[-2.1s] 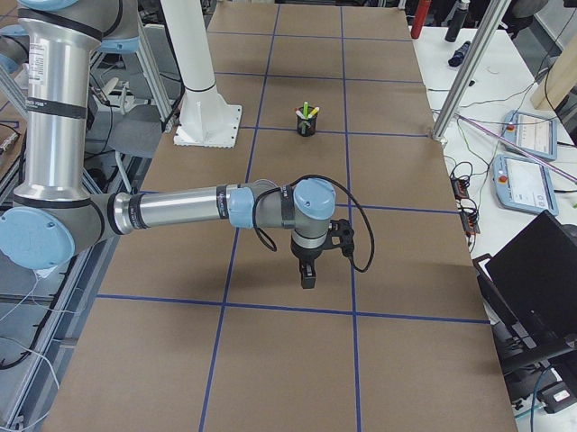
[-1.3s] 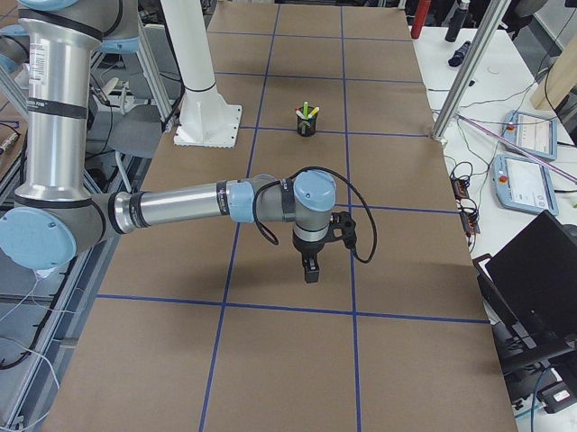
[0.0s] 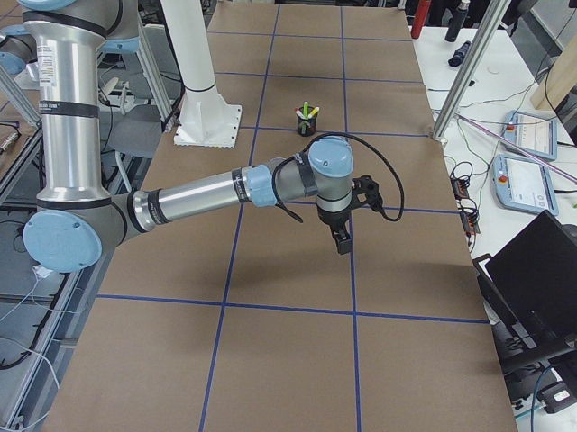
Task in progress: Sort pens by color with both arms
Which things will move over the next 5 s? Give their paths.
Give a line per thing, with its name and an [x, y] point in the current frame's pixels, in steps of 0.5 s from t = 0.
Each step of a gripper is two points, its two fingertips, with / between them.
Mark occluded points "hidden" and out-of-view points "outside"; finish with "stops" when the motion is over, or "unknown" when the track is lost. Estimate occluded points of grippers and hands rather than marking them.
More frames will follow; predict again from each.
robot's left gripper: outside outside [343, 0]/[337, 6] [341, 17]/[337, 24] [340, 25]/[337, 33] [339, 31]/[337, 39] stops
robot's right gripper: [331, 222]/[342, 250] [347, 201]/[359, 228] [348, 180]/[357, 206] [351, 161]/[354, 186] [341, 141]/[342, 162] [320, 122]/[322, 140] [308, 107]/[310, 123] [305, 110]/[307, 123] [307, 113]/[309, 123] stops

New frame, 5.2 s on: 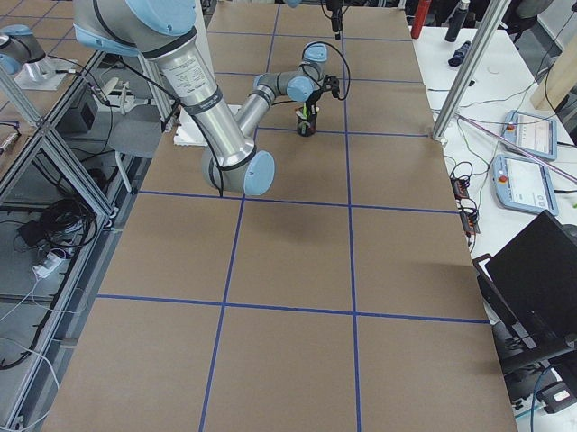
blue pen: [309, 121] [311, 111] [314, 101] [321, 96] [348, 112] [371, 128] [385, 148] [386, 158] [381, 161] [378, 166] [377, 166]
robot's right gripper: [308, 115]/[310, 121] [308, 113]/[308, 117] [305, 100]/[306, 104] [316, 82]/[316, 85] [342, 95]/[342, 98] [368, 121]/[367, 124] [383, 147]/[383, 150] [373, 151]/[372, 154] [370, 155]/[370, 158] [370, 151]/[367, 159] [367, 140]/[364, 156]

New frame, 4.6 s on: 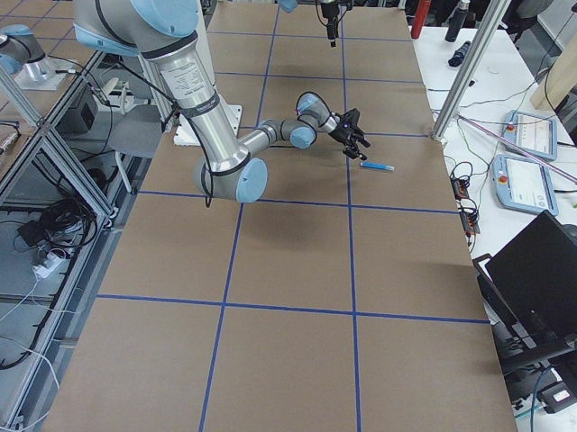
robot's left gripper: [336, 39]/[333, 47] [334, 41]/[332, 49] [328, 51]/[327, 59] [311, 65]/[313, 76] [295, 83]/[296, 95] [292, 98]/[293, 109] [294, 106]/[294, 114] [295, 108]/[295, 116] [295, 110]/[295, 116] stops
robot's right gripper: [369, 148]/[366, 159] [367, 139]/[364, 156] [366, 133]/[364, 149] [362, 139]/[363, 157] [364, 150]/[368, 169] [364, 156]/[369, 175] stops

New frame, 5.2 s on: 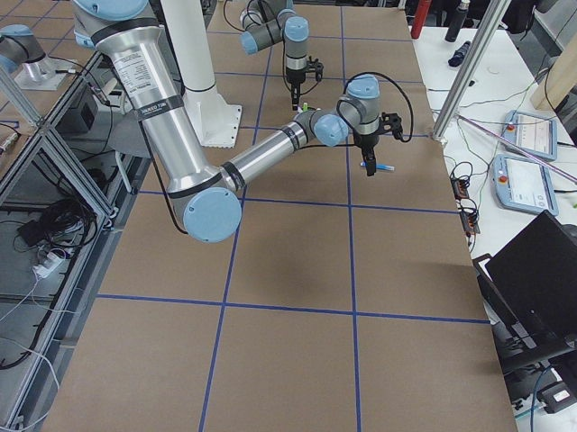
white marker with red cap: [305, 119] [312, 108] [320, 97] hidden hidden hidden [383, 148] stops
robot's left gripper: [295, 107]/[295, 109] [298, 94]/[298, 97] [306, 87]/[306, 89] [323, 97]/[323, 99] [350, 116]/[349, 118] [372, 131]/[372, 133] [376, 134]/[376, 137] [374, 136]/[374, 141] [373, 135]/[372, 143] [369, 125]/[366, 139] [355, 106]/[352, 121]
robot's right gripper: [365, 155]/[370, 175] [365, 155]/[371, 174] [365, 155]/[371, 174] [365, 156]/[370, 175] [365, 157]/[370, 176] [366, 158]/[371, 178] [366, 159]/[371, 179] [366, 159]/[371, 179] [366, 158]/[371, 178] [367, 154]/[372, 174] [363, 140]/[368, 159]

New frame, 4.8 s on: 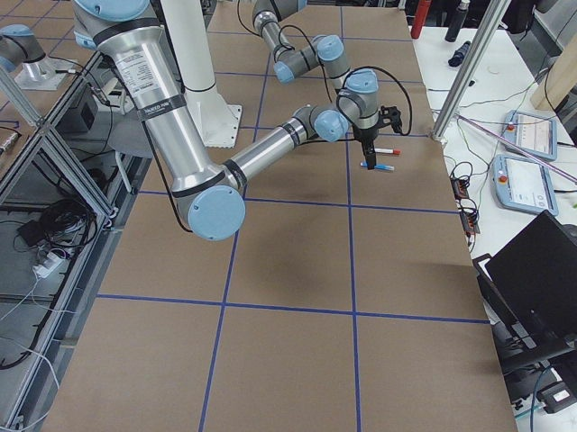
robot's left gripper: [362, 117]/[359, 131] [352, 90]/[348, 106] [353, 54]/[345, 67] [359, 38]/[349, 50] [361, 36]/[350, 48] stops
robot's right gripper: [365, 149]/[371, 168] [360, 132]/[363, 151] [354, 115]/[350, 133] [337, 93]/[329, 107] [323, 88]/[315, 100] [317, 91]/[310, 103] [315, 103]/[310, 110] [312, 107]/[307, 114] [309, 107]/[305, 113] stops

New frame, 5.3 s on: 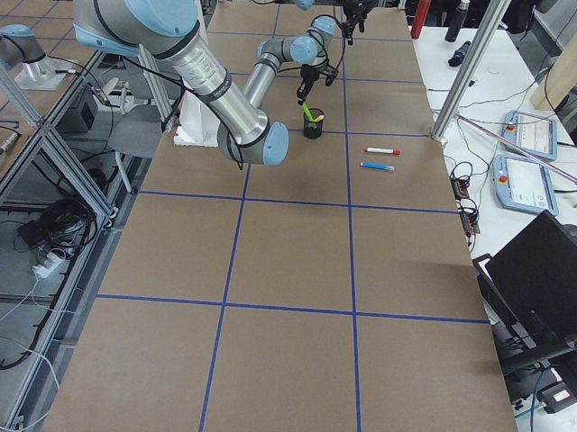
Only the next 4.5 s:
green pen: [310, 116] [309, 105] [328, 104] [349, 105] [369, 106] [377, 116] [385, 126] [390, 134] stops
robot's left gripper: [361, 33]/[351, 45] [361, 34]/[350, 46] [360, 36]/[349, 47] [359, 37]/[348, 48] [356, 38]/[347, 50] [355, 38]/[347, 50] [355, 38]/[346, 50] [355, 38]/[346, 50] [349, 45]/[341, 57] [333, 60]/[331, 70]
robot's right gripper: [302, 103]/[300, 105] [300, 92]/[298, 94] [310, 84]/[309, 86] [329, 84]/[328, 86] [356, 102]/[355, 104] [375, 120]/[375, 123] [379, 124]/[380, 127] [379, 113]/[380, 127] [382, 107]/[383, 123] [382, 117]/[385, 134]

